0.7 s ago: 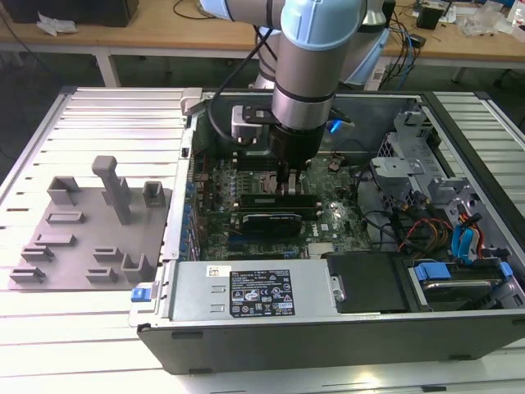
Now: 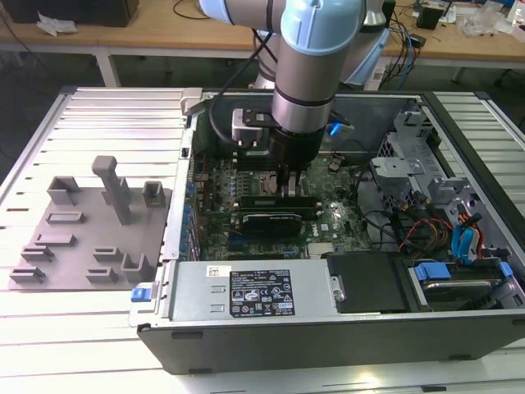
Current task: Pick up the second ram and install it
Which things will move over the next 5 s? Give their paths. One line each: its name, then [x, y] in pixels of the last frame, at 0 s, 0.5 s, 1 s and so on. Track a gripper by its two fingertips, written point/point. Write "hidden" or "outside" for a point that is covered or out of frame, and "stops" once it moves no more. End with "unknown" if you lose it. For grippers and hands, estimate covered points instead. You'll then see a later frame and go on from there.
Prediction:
robot gripper: [280, 199]/[280, 195] [279, 200]/[279, 196] [279, 201]/[279, 194] [281, 197]/[280, 185] [283, 186]/[282, 174] [298, 189]/[297, 179] [310, 193]/[309, 185] [311, 198]/[310, 192] [299, 199]/[298, 194] [284, 199]/[284, 194] [269, 199]/[269, 194]

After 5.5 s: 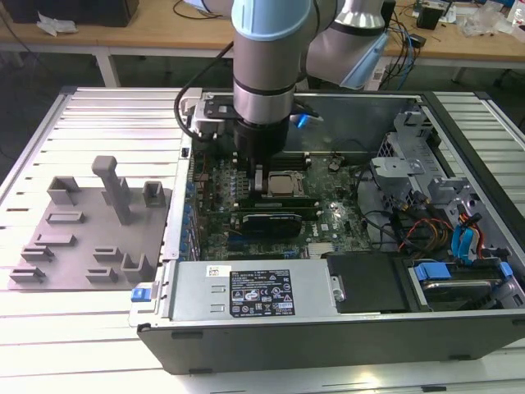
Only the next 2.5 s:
robot gripper: [254, 199]/[254, 194] [254, 197]/[254, 191] [257, 195]/[257, 189] [271, 194]/[271, 188] [276, 187]/[276, 181] [279, 180]/[279, 174]

